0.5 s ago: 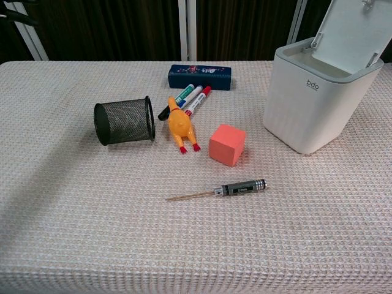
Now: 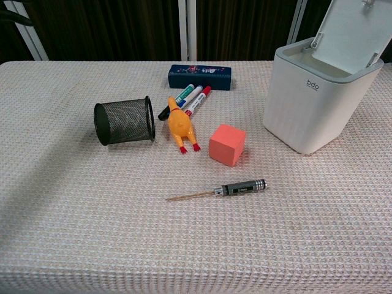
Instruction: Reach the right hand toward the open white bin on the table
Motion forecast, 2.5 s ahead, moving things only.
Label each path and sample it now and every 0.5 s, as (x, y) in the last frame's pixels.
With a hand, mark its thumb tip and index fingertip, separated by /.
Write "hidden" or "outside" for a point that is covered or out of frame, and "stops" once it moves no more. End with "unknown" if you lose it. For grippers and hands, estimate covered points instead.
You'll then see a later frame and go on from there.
white bin lid: (355, 29) (355, 29) (355, 29) (355, 29) (346, 34) (331, 58)
left hand: (34, 24)/(32, 1) (9, 35)/(15, 13) outside outside outside outside

